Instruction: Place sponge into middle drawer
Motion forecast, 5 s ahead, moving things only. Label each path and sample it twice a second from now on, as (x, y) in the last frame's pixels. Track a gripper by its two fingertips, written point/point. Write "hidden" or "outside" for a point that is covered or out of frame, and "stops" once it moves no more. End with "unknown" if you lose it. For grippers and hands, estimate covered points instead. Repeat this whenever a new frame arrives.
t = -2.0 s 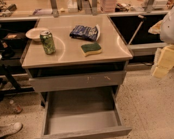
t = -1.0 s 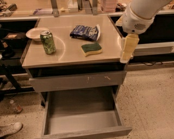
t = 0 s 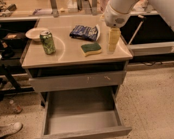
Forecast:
gripper: (110, 53)/(108, 48) (106, 54)/(105, 48) (100, 52)/(99, 46) (100, 53)/(98, 46) (100, 54)/(98, 46) (100, 55)/(97, 47) (99, 56)/(97, 47) (98, 58)/(96, 48) (97, 57)/(95, 48) (95, 55)/(94, 48) (94, 55)/(94, 49)

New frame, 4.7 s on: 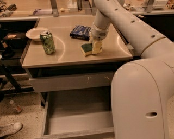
green and yellow sponge: (91, 49) (91, 49) (96, 49) (101, 53) (102, 61) (103, 69) (106, 84) (104, 87) (98, 99) (94, 104) (90, 109)
gripper: (94, 55)/(94, 48) (94, 55)/(94, 49) (98, 55)/(97, 49) (103, 60)/(102, 54) (104, 68)/(103, 62) (105, 76)/(104, 70) (107, 91)/(106, 84) (105, 94)/(105, 88) (99, 105)/(99, 99) (95, 110)/(95, 105) (90, 115)/(91, 110)

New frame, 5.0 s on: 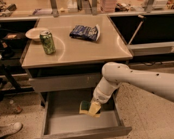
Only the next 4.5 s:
green and yellow sponge: (90, 109) (81, 116) (76, 114) (76, 112) (78, 112) (79, 112) (79, 114) stops
gripper: (90, 115)/(91, 110) (81, 122)/(82, 117) (76, 120)/(77, 115) (76, 117)/(77, 112) (78, 117)/(79, 112) (79, 117)/(79, 113) (78, 119)/(79, 115) stops

